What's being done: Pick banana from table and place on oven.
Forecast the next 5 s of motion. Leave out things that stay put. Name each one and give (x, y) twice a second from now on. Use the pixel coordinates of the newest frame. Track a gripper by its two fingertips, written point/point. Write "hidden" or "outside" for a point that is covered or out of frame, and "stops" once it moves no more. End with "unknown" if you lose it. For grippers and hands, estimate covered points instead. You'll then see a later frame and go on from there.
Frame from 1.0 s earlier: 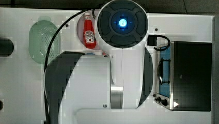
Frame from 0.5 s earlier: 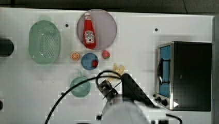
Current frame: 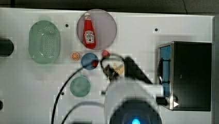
peeled yellow banana: (116, 72) (116, 72) (116, 72) (116, 72) hidden hidden (117, 64) (120, 61) (126, 56) hidden (203, 87)
gripper: (127, 91)/(112, 72) (123, 79)/(111, 65) (121, 77)/(110, 65) (121, 79)/(112, 68) (116, 78)/(109, 71) (117, 75)/(114, 71) (121, 71)/(116, 66) (122, 75)/(117, 68) (140, 63)/(134, 55) (186, 71)/(181, 66) (214, 94)/(207, 86)

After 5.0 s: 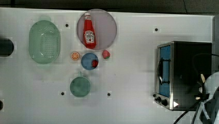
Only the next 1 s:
gripper: (215, 94)/(207, 85) (212, 88)/(197, 74) (188, 77)/(172, 63)

